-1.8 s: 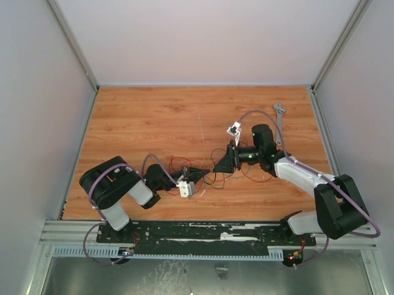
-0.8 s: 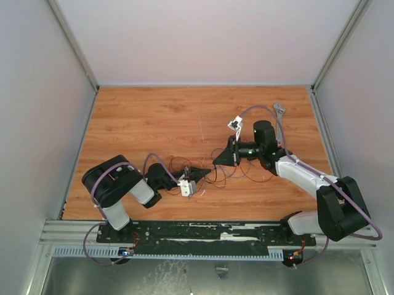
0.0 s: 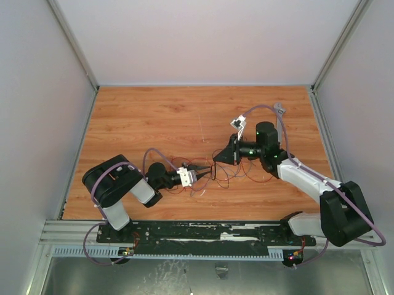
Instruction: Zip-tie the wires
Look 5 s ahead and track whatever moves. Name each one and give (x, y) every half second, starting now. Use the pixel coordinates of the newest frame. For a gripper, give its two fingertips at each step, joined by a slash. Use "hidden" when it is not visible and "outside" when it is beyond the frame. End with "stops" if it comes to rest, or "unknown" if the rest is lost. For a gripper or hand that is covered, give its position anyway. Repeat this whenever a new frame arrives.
black zip tie: (213, 171) (215, 167) (212, 164) (213, 163) (213, 162) (213, 161) (213, 161) (213, 159) (213, 152) (213, 141) (213, 137)
bundle of thin colored wires: (214, 172) (215, 172) (214, 171) (214, 171) (214, 171) (214, 170) (214, 170) (215, 170) (219, 167) (222, 164) (222, 162)
left gripper: (211, 167)/(211, 171) (195, 151)/(202, 160) (195, 143)/(203, 149) (203, 147)/(210, 154) (212, 152)/(218, 158) (213, 152)/(217, 157) (214, 152)/(216, 156) stops
right gripper: (213, 159)/(214, 160) (217, 152)/(217, 154) (214, 151)/(214, 152) (214, 150)/(215, 152) (215, 149)/(215, 151) (214, 149)/(215, 151) (214, 149)/(215, 151) (214, 148)/(215, 150) (212, 138)/(212, 140) (211, 124)/(212, 126) (212, 118)/(213, 120)

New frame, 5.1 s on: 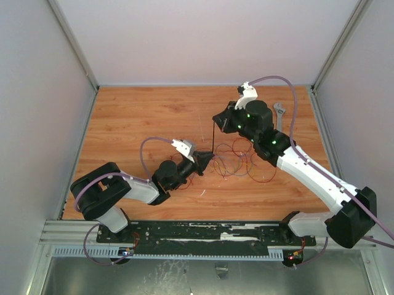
black zip tie: (214, 136) (216, 137) (221, 141) (218, 129) (209, 126) (208, 125) (205, 124) (201, 123) (194, 121) (190, 119) (190, 119)
bundle of thin colored wires: (222, 162) (223, 162) (223, 163) (221, 164) (216, 164) (215, 163) (215, 163) (215, 163) (215, 161) stops
left gripper: (213, 152)/(214, 154) (213, 154)/(214, 156) (212, 157)/(213, 160) (210, 148)/(211, 151) (202, 146)/(203, 148) (201, 145)/(203, 147) (199, 144)/(200, 147) (196, 144)/(198, 146) (191, 142)/(192, 144) (187, 140)/(188, 142) (187, 140)/(188, 143)
right gripper: (212, 117)/(213, 119) (215, 115)/(218, 119) (221, 117)/(227, 132) (237, 132)/(221, 147) (219, 143)/(209, 167) (207, 142)/(201, 164) (209, 143)/(205, 157) (211, 145)/(209, 151) (217, 144)/(216, 147) (220, 144)/(219, 147) (223, 141)/(215, 151)

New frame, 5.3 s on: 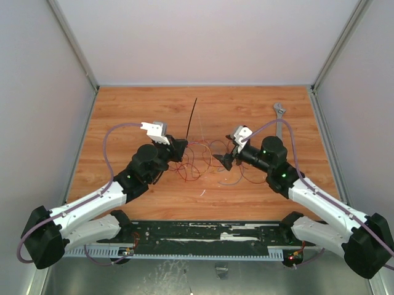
right gripper: (226, 136)/(212, 155) (225, 140)/(213, 153) (213, 154)/(210, 158) (222, 150)/(221, 152) (234, 143)/(233, 145) (234, 144)/(229, 148) (227, 143)/(221, 148) (211, 149)/(205, 155) (203, 149)/(197, 155) (198, 147)/(192, 151) (204, 150)/(203, 152)

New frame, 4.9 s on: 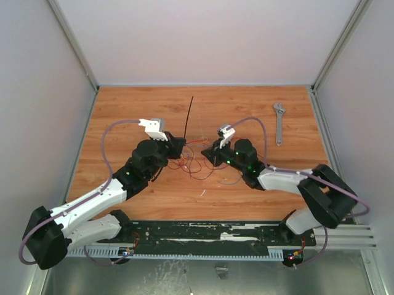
right gripper: (202, 151)/(201, 152) (214, 150)/(213, 152) (227, 150)/(226, 151) (232, 150)/(229, 153) (232, 152)/(226, 157) (219, 150)/(213, 155) (206, 148)/(201, 153) (204, 150)/(200, 154) (216, 149)/(215, 151) (240, 144)/(239, 146) (245, 144)/(243, 146)

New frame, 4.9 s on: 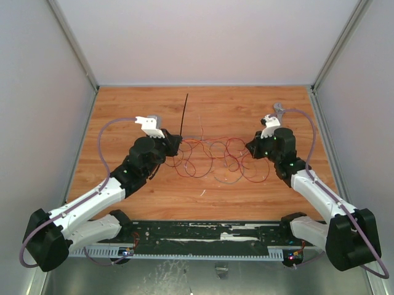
right gripper: (246, 144)/(245, 146) (241, 144)/(235, 149) (211, 151)/(206, 157) (198, 146)/(193, 151) (202, 150)/(200, 152) (216, 152)/(215, 153) (229, 150)/(228, 152) (235, 149)/(234, 151) (236, 149)/(236, 151) (237, 148)/(235, 151) (233, 147)/(229, 152)

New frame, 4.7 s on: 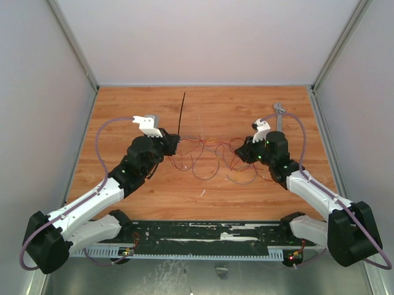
black zip tie: (181, 115) (182, 116) (184, 114) (185, 115) (186, 116) (187, 115) (188, 114) (188, 115) (189, 109) stops
left gripper: (179, 135)/(180, 138) (180, 136)/(182, 138) (182, 135)/(183, 138) (183, 136)/(184, 138) (183, 136)/(185, 138) (184, 136)/(185, 138) (185, 136)/(186, 138) (185, 136)/(186, 138) (186, 130)/(187, 133) stops
right gripper: (237, 148)/(234, 152) (230, 147)/(225, 152) (210, 155)/(205, 162) (189, 158)/(186, 163) (184, 153)/(180, 159) (180, 149)/(174, 156) (178, 150)/(176, 155) (177, 153)/(175, 155) (175, 163)/(174, 165) (182, 165)/(177, 172) (201, 165)/(192, 178)

